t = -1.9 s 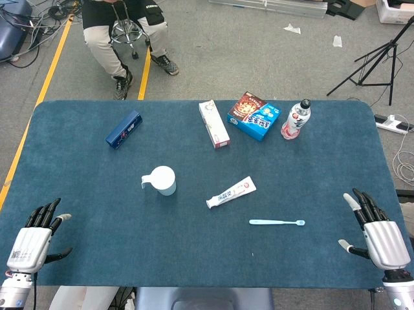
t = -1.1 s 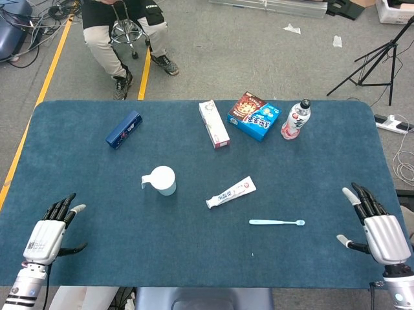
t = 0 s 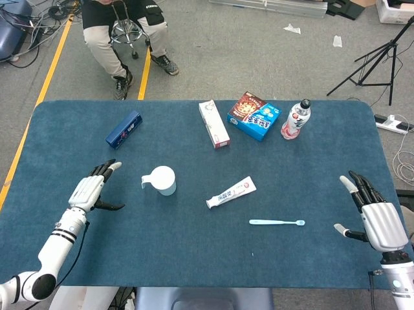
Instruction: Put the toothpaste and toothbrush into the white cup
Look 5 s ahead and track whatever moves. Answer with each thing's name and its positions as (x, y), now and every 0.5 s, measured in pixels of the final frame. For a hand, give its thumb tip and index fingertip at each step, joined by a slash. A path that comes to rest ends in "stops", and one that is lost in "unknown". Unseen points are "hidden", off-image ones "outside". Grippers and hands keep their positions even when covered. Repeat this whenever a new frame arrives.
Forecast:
white cup with handle: (162, 180) (162, 180) (162, 180) (162, 180) (162, 180) (162, 180) (160, 180) (157, 179) (163, 181) (172, 183) (183, 183)
left robot hand: (125, 205)/(121, 163) (136, 199)/(134, 168) (145, 198)/(143, 172) (150, 196)/(147, 174) (153, 194)/(148, 175) (156, 191)/(149, 176) (157, 190)/(148, 177) (158, 191)/(148, 178) (164, 193)/(152, 180) (174, 195)/(162, 181) (185, 196)/(174, 181)
right robot hand: (334, 225)/(340, 177) (336, 226)/(342, 178) (336, 227)/(341, 179) (335, 229)/(341, 181) (335, 231)/(340, 183) (334, 231)/(340, 184) (334, 232)/(338, 185) (334, 233)/(340, 185) (334, 233)/(339, 185) (335, 234)/(340, 186) (337, 234)/(343, 186)

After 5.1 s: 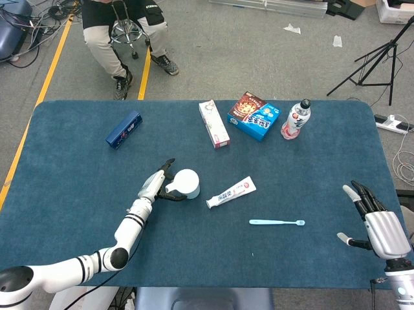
white cup with handle: (185, 183) (194, 182) (197, 181) stops
left robot hand: (187, 196)/(177, 181) (194, 195)/(185, 179) (195, 197)/(188, 178) (193, 197)/(188, 174) (187, 196)/(182, 165) (173, 199)/(167, 162) (147, 204)/(142, 162) (116, 217)/(112, 173) (101, 227)/(97, 182) (95, 230)/(91, 184) (90, 229)/(83, 184)
right robot hand: (338, 234)/(343, 186) (341, 234)/(347, 187) (342, 236)/(349, 188) (341, 236)/(348, 189) (339, 236)/(346, 188) (334, 233)/(338, 187) (322, 227)/(321, 186) (296, 207)/(289, 183) (271, 198)/(264, 180) (253, 198)/(246, 180) (239, 199)/(233, 183)

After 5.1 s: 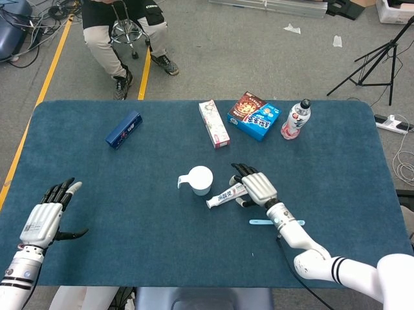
white toothpaste tube: (232, 192) (232, 192) (234, 192) (242, 192) (253, 191) (248, 192) (248, 192) (248, 193) (249, 193) (253, 192) (261, 189)
left robot hand: (89, 229)/(82, 183) (81, 231)/(73, 185) (79, 231)/(71, 185) (80, 232)/(71, 186) (79, 233)/(72, 187) stops
right robot hand: (237, 199)/(231, 184) (229, 201)/(224, 188) (229, 200)/(226, 190) (237, 198)/(235, 189) (248, 197)/(246, 188) (242, 199)/(239, 189) (238, 200)/(233, 187) (234, 201)/(230, 189) (235, 200)/(233, 191) (240, 198)/(239, 188) (251, 194)/(249, 183)

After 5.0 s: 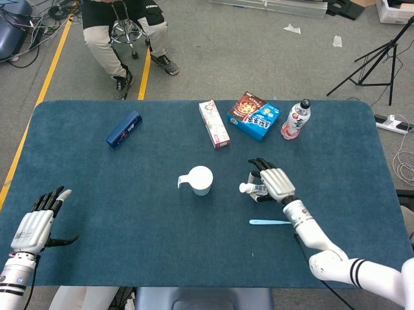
white toothpaste tube: (261, 189) (263, 186) (259, 178) (248, 164) (224, 161) (209, 167) (204, 173) (202, 175) (201, 175) stops
left robot hand: (79, 236)/(71, 191) (79, 236)/(71, 191) (78, 236)/(69, 192) (77, 237)/(68, 192) (74, 238)/(66, 193) (71, 240)/(61, 195) (67, 242)/(57, 197) stops
right robot hand: (251, 194)/(249, 183) (258, 190)/(256, 176) (258, 183)/(256, 169) (247, 169)/(245, 156) (224, 166)/(221, 152) (210, 172)/(207, 159) (205, 176)/(201, 161) (203, 178)/(200, 163) (201, 179)/(198, 164) (202, 181)/(199, 166) (201, 183)/(198, 167)

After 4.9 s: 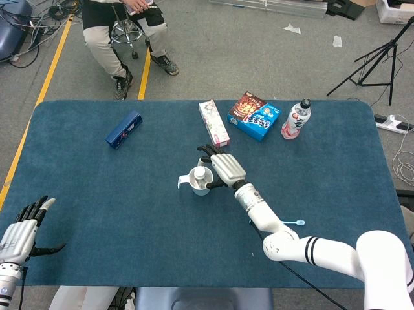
left robot hand: (65, 243)/(55, 199) (64, 244)/(54, 200) (64, 244)/(53, 200) (64, 245)/(53, 201) (65, 245)/(55, 200) (65, 245)/(55, 201) (66, 246)/(56, 201) (69, 246)/(59, 201) (76, 245)/(67, 201) (76, 246)/(67, 203) (73, 247)/(63, 203)
right robot hand: (201, 183)/(198, 167) (199, 183)/(197, 167) (197, 182)/(194, 166) (195, 181)/(192, 164) (196, 181)/(189, 160) (197, 181)/(189, 153) (201, 182)/(195, 144) (221, 184)/(217, 148) (271, 209)/(271, 186) (283, 226)/(283, 210) (276, 229)/(276, 216)

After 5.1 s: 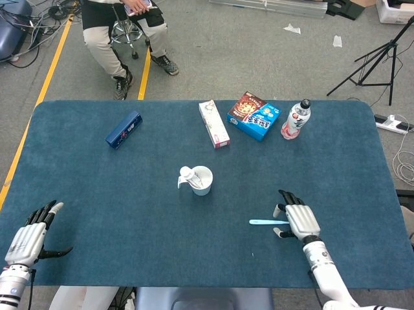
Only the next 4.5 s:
light blue toothbrush: (277, 222) (277, 222) (277, 222) (277, 222) (277, 222) (277, 222) (277, 223) (278, 222) (281, 217) (280, 207)
right robot hand: (274, 229)/(274, 216) (266, 226)/(265, 217) (262, 226)/(262, 218) (262, 227)/(261, 219) (261, 226)/(261, 220) (261, 227)/(261, 220) (261, 227)/(261, 221) (263, 224)/(263, 219) (265, 219)/(265, 212) (264, 209)/(264, 202)

